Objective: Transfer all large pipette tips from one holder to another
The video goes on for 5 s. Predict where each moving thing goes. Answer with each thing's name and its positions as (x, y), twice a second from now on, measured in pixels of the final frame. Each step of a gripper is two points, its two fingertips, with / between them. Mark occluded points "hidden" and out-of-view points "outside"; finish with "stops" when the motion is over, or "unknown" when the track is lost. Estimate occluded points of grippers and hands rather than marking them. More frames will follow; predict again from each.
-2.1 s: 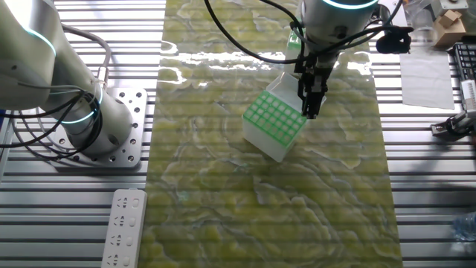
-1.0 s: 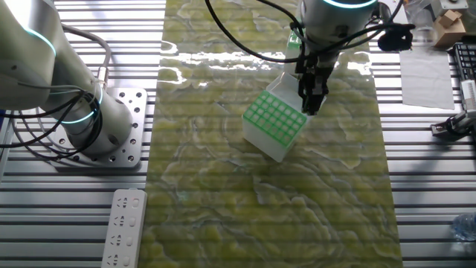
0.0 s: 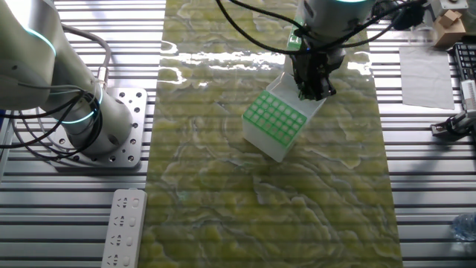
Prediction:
gripper: (302, 97)/(303, 98) (303, 97)/(303, 97) (301, 98)/(301, 98) (301, 98)/(301, 98) (302, 98)/(302, 98) (306, 95)/(306, 95) (306, 95)/(306, 95) (307, 93)/(307, 93) (328, 60)/(328, 60) (335, 48)/(335, 48) (335, 48)/(335, 48)

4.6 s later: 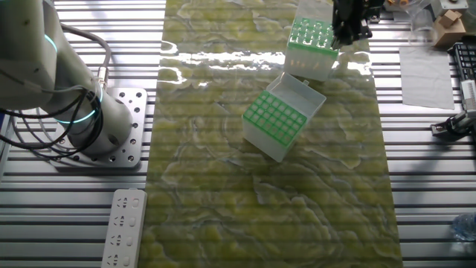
large translucent pipette tip: (334, 41) (334, 41) (334, 41) (334, 41) (334, 41) (334, 41) (334, 41) (332, 42) (334, 39) (335, 30) (345, 17)
gripper: (334, 48)/(334, 48) (334, 48)/(334, 48) (342, 37)/(342, 37) (344, 29)/(344, 31) (342, 23)/(345, 29) (342, 22)/(345, 28) (341, 23)/(343, 29) (337, 27)/(340, 33) (340, 24)/(341, 27) (340, 14)/(342, 17) outside/(355, 1)

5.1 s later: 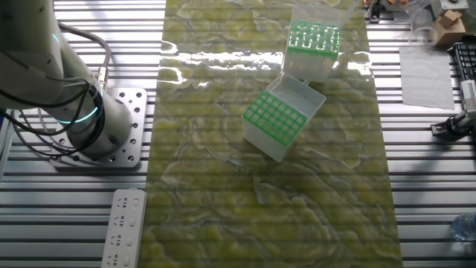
large translucent pipette tip: (347, 15) (349, 14) (338, 26) (325, 43) (320, 49) (322, 47) (323, 46) (313, 56) (296, 75) (286, 81) (277, 86)
gripper: outside outside outside (333, 23)/(335, 26) (334, 25)/(336, 28) (331, 26)/(332, 29) (332, 26)/(334, 29) (325, 37)/(328, 40) (305, 56)/(307, 60) (293, 61)/(296, 65) (280, 69)/(282, 73)

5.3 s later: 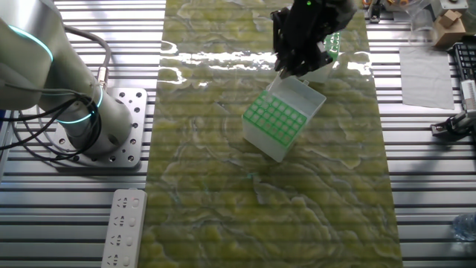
large translucent pipette tip: (271, 89) (269, 90) (271, 89) (269, 91) (266, 93) (263, 95) (259, 98) (258, 98) (256, 99) (256, 101) (255, 104)
gripper: (281, 70)/(284, 74) (278, 72)/(281, 75) (280, 71)/(282, 75) (280, 71)/(282, 75) (274, 75)/(276, 79) (270, 77)/(272, 81) (266, 79)/(268, 83) (265, 79)/(267, 83) (262, 81)/(265, 85) (263, 84)/(265, 87) (260, 85)/(263, 89)

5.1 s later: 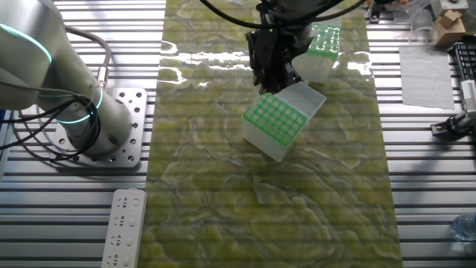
gripper: (260, 85)/(262, 89) (259, 82)/(265, 92) (259, 81)/(265, 91) (259, 81)/(265, 91) (259, 81)/(265, 91) (258, 79)/(267, 93) (291, 60)/(293, 63) (312, 41)/(312, 41) stops

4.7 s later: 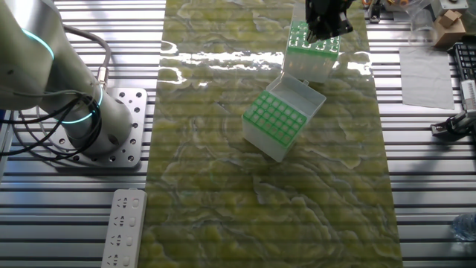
gripper: (311, 41)/(311, 41) (318, 35)/(318, 35) (321, 38)/(321, 38) (321, 39)/(321, 39) (321, 39)/(321, 39) (324, 39)/(324, 39) (329, 36)/(332, 42) (332, 38)/(335, 44) (333, 41)/(335, 47) stops

